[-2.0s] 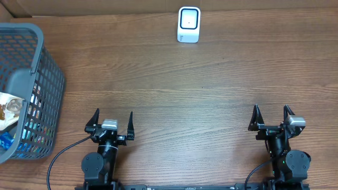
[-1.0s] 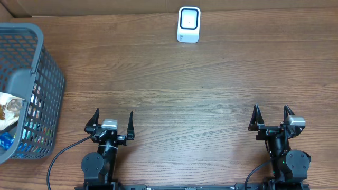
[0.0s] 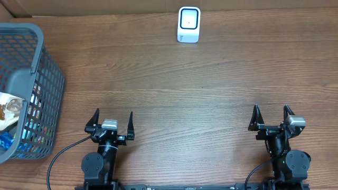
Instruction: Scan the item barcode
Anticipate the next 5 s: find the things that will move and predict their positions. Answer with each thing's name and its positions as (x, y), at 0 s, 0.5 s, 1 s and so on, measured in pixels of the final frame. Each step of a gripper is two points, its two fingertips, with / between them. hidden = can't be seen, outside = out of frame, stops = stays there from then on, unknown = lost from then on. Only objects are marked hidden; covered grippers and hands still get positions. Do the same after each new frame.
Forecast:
robot's left gripper: (100, 109)/(128, 112) (100, 109)/(128, 112) (100, 109)/(128, 112) (100, 109)/(128, 112) (100, 109)/(128, 112) (101, 109)/(129, 112) (102, 109)/(131, 113) (96, 106)/(128, 112) (88, 83)/(122, 89) (88, 45)/(122, 51) (68, 32)/(103, 30)
robot's right gripper: (256, 105)/(284, 106) (256, 105)/(284, 106) (256, 105)/(284, 106) (256, 105)/(284, 106) (255, 106)/(283, 105) (255, 105)/(283, 104) (252, 106)/(280, 103) (256, 104)/(286, 99) (259, 82)/(291, 76) (256, 44)/(288, 42) (246, 42)/(274, 41)

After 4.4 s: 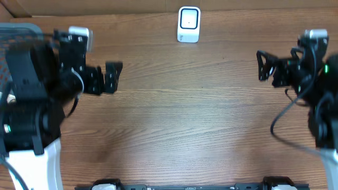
brown and cream snack pouch: (12, 109) (12, 109) (12, 109) (12, 108) (16, 102) (19, 96) (18, 93) (5, 64) (91, 51) (99, 68) (107, 85)
robot's left gripper: (83, 54)/(118, 60) (88, 33)/(121, 37) outside outside/(3, 82) (17, 117)/(24, 94) (31, 105)/(33, 97) (29, 99)/(29, 98) outside (92, 61)/(93, 60) (110, 87)/(121, 84) (89, 49)/(115, 43)
robot's right gripper: (257, 50)/(290, 47) (247, 41)/(275, 40) (243, 51)/(269, 52) (242, 55)/(268, 56) (242, 59)/(267, 61) (241, 63)/(267, 66) (242, 56)/(268, 58) stops

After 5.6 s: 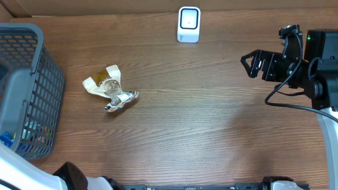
teal snack packet: (30, 127) (30, 127) (30, 127) (26, 124) (17, 117) (25, 73) (78, 54) (123, 78) (133, 94) stops
robot's left gripper: outside outside (17, 142)/(28, 117) (30, 135)/(36, 124) (25, 125)/(25, 123) outside (86, 53)/(88, 52) (125, 76)/(127, 76) (122, 91)/(137, 87) (103, 59)/(124, 54) outside/(19, 52)

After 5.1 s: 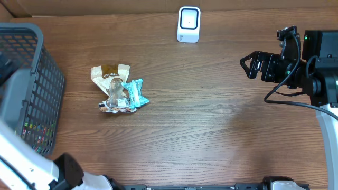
long blue cookie packet: (14, 144) (14, 144) hidden hidden (20, 137) (50, 111) (94, 77) (126, 67) (141, 91) (152, 110) (152, 110)
robot's left gripper: outside/(3, 70) outside/(3, 108) (9, 153)/(18, 128) (21, 156)/(28, 133) (27, 144)/(28, 143) outside (67, 52)/(69, 51) (140, 85)/(142, 85) (143, 111)/(155, 108) (122, 65)/(138, 61) (2, 92)/(21, 73)

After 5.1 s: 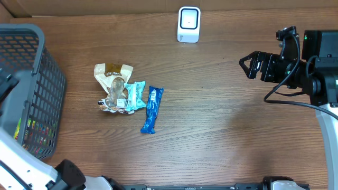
green Haribo candy bag: (29, 136) (29, 136) (29, 136) (29, 136) (28, 135) (16, 117) (32, 67) (115, 48) (149, 81) (175, 108) (175, 108)
robot's left gripper: outside/(8, 84) (5, 140)/(18, 112) (26, 148)/(38, 123) (32, 150)/(42, 128) (37, 142)/(38, 139) (20, 120)/(20, 119) (3, 63)/(3, 63) (136, 58)/(137, 58) (177, 103)/(177, 103) (171, 96)/(185, 96) (126, 28)/(144, 24)
robot's right gripper: (240, 62)/(265, 65) (240, 62)/(264, 65) (240, 62)/(264, 65) (240, 62)/(264, 65) (240, 62)/(264, 65) (240, 63)/(264, 66) (240, 63)/(264, 66) (240, 61)/(264, 64) (240, 62)/(264, 65) (240, 60)/(264, 63) (225, 62)/(246, 66)

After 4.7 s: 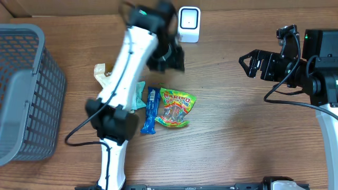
green Haribo candy bag: (175, 108) (175, 108) (175, 108) (176, 107) (180, 104) (192, 100) (200, 91) (201, 69) (202, 50) (204, 51) (205, 51)
robot's left gripper: (165, 67)/(180, 66) (97, 24)/(130, 17) (93, 27)/(127, 20) (88, 27)/(123, 20) (75, 50)/(107, 38) (79, 62)/(110, 52) stops
robot's right gripper: (240, 60)/(264, 63) (202, 71)/(221, 75) (175, 93)/(192, 95) (176, 105)/(188, 107) (186, 101)/(186, 101) (196, 103)/(196, 103) (199, 87)/(199, 87) (205, 61)/(205, 61) (207, 38)/(207, 38) (210, 27)/(210, 27) (209, 50)/(209, 50)

